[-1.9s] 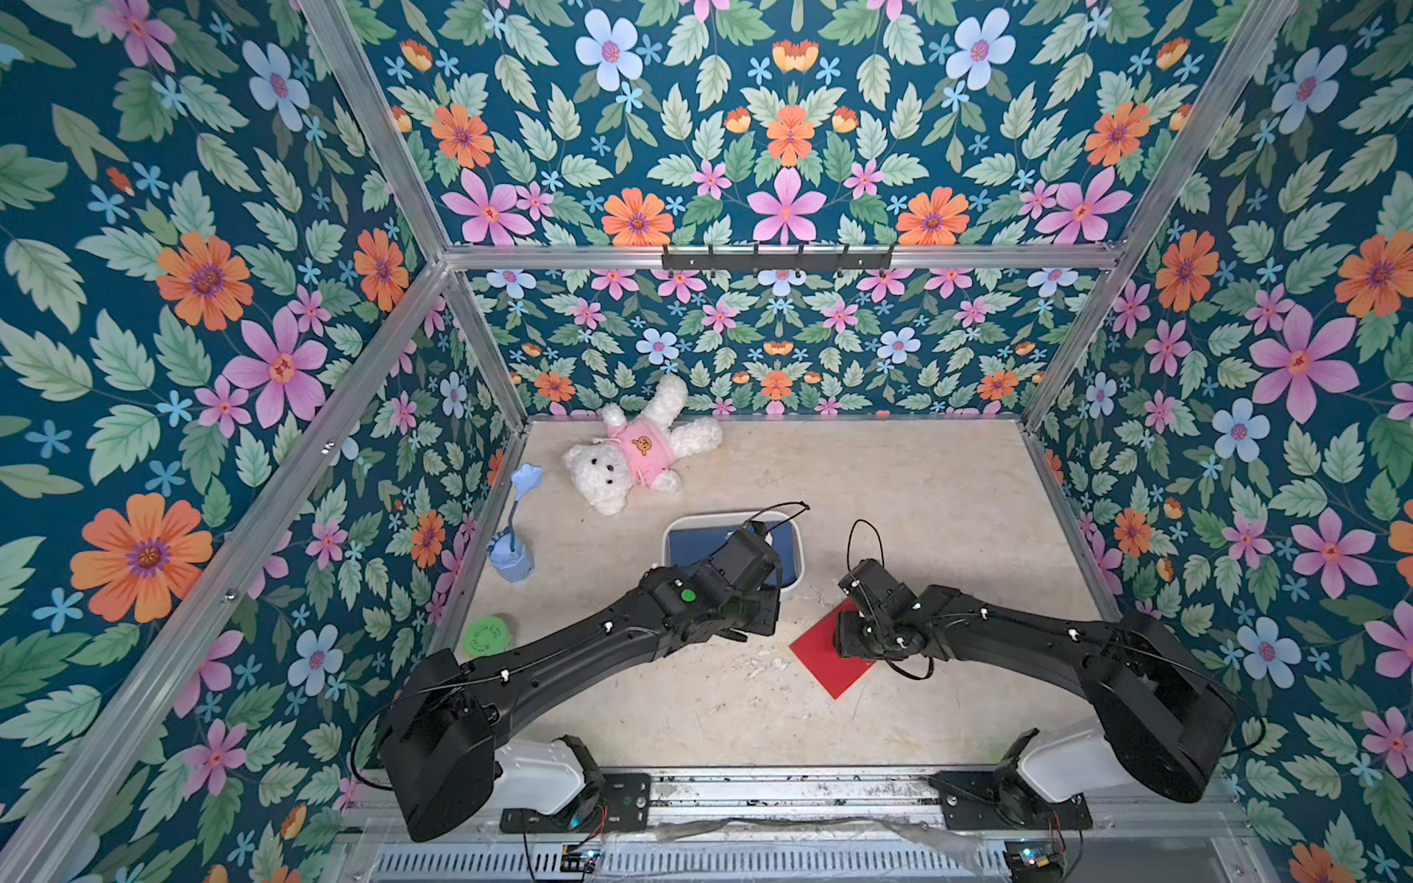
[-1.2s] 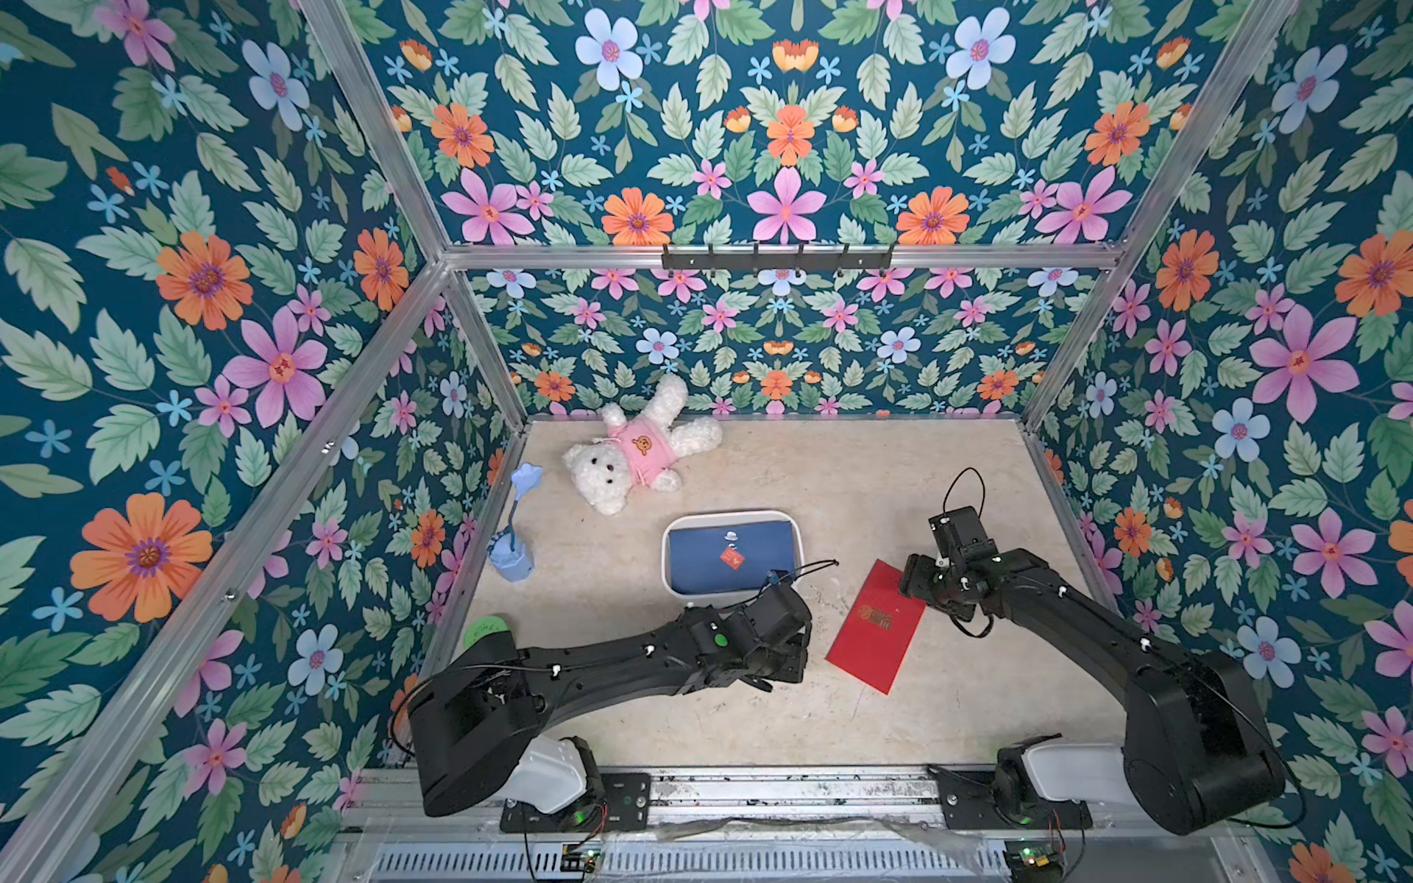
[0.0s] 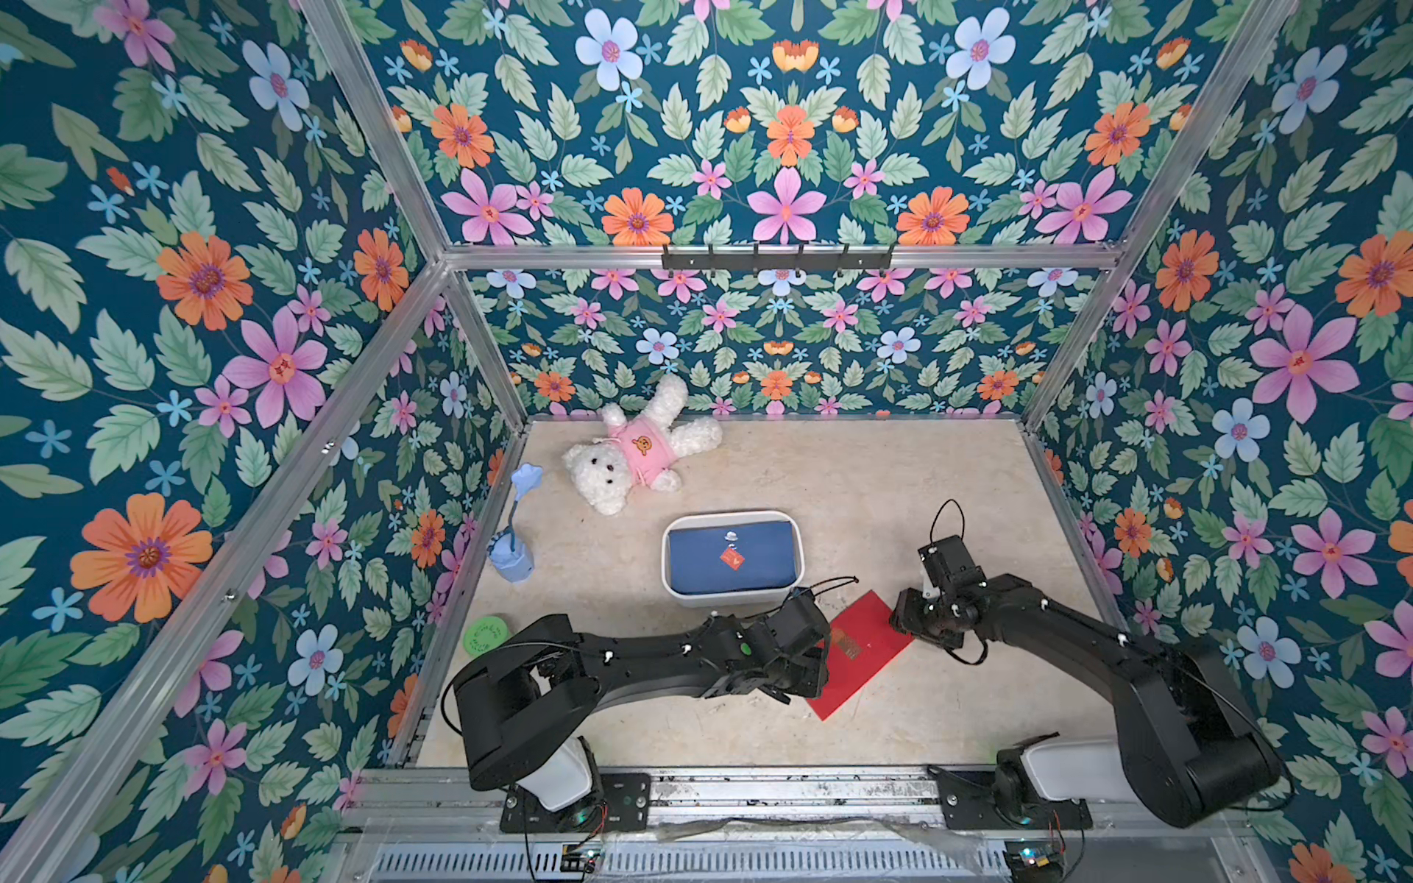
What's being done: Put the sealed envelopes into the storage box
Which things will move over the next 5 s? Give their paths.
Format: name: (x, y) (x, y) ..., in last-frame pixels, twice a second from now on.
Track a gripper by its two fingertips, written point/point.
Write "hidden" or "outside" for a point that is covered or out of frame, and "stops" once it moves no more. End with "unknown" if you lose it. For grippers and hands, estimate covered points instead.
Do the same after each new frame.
robot's left gripper: (811, 671)/(828, 674) (785, 668)/(803, 670) (774, 669)/(791, 670) (772, 668)/(789, 669) (770, 668)/(786, 669) (781, 639)/(802, 641) (743, 674)/(765, 675) (762, 677)/(783, 675) (774, 667)/(795, 666) (786, 607)/(807, 611) (816, 600)/(832, 611)
robot's right gripper: (890, 621)/(916, 632) (871, 627)/(888, 633) (840, 646)/(846, 648) (840, 661)/(847, 662) (861, 609)/(872, 613) (876, 623)/(912, 633) (849, 633)/(894, 637) (830, 643)/(880, 638) (825, 661)/(873, 652) stops

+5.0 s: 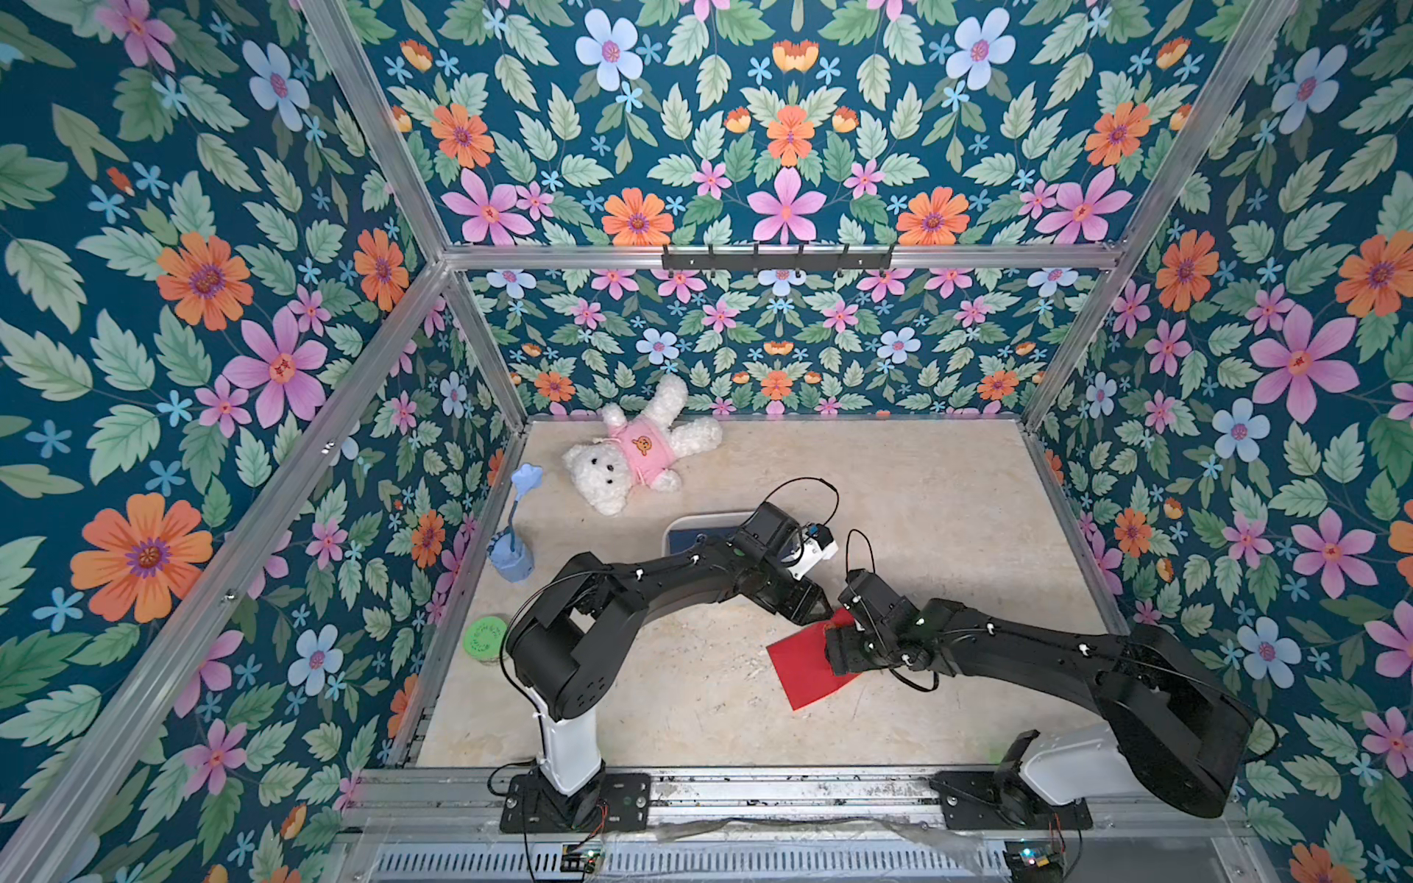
red envelope: (828, 653) (828, 653) (828, 655) (831, 662) (838, 660) (843, 611) (793, 549) (735, 517) (735, 529) (731, 545) (731, 549)
robot's left gripper: (816, 600)/(832, 611) (821, 597)/(834, 610) (822, 613)/(832, 626) (826, 624)/(830, 631) (829, 627)/(829, 627) (836, 594)/(837, 594) (793, 520)/(794, 521) (739, 502)/(739, 503) (738, 513)/(739, 513) (735, 523)/(735, 524) (730, 523)/(731, 524)
robot's right gripper: (830, 659)/(875, 653) (830, 659)/(875, 652) (831, 660)/(875, 653) (831, 660)/(875, 653) (835, 657)/(887, 649) (881, 566)/(941, 568) (910, 520)/(969, 532) (900, 542)/(953, 553) (885, 544)/(935, 553) (878, 547)/(929, 556) (870, 552)/(920, 558)

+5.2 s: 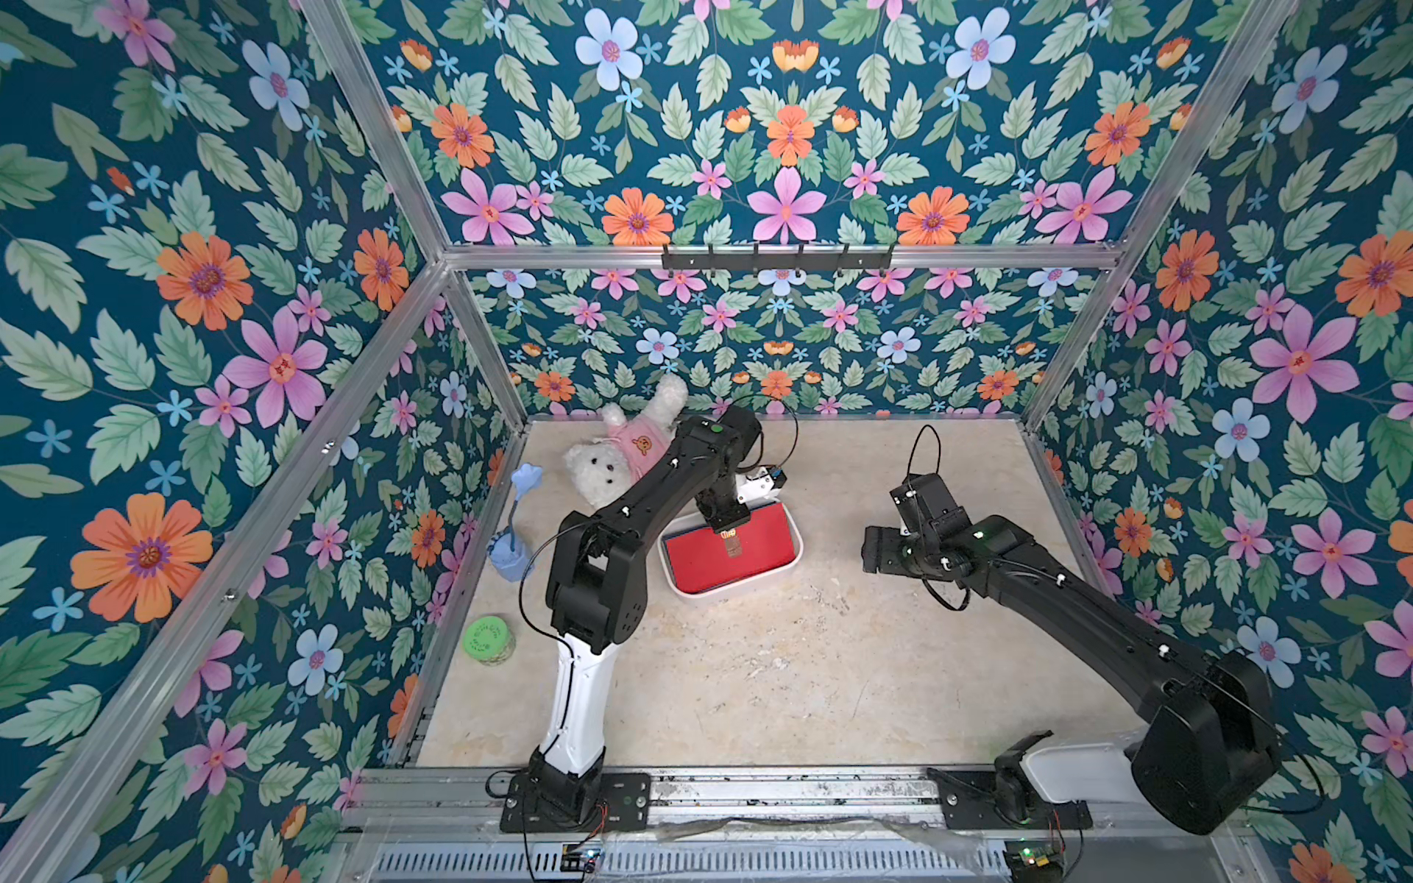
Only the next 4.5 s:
robot's left gripper: (727, 522)/(728, 523) (719, 510)/(726, 521) (716, 477)/(730, 489) (722, 515)/(744, 515) (657, 566)/(689, 558) (564, 541)/(618, 524) (550, 556)/(602, 542) (560, 536)/(613, 531) stops
robot's right gripper: (864, 552)/(914, 557) (859, 550)/(910, 556) (862, 534)/(915, 544) (853, 556)/(872, 560) (834, 540)/(878, 549) (972, 523)/(1022, 551) (980, 542)/(1034, 565) (989, 534)/(1043, 557) stops

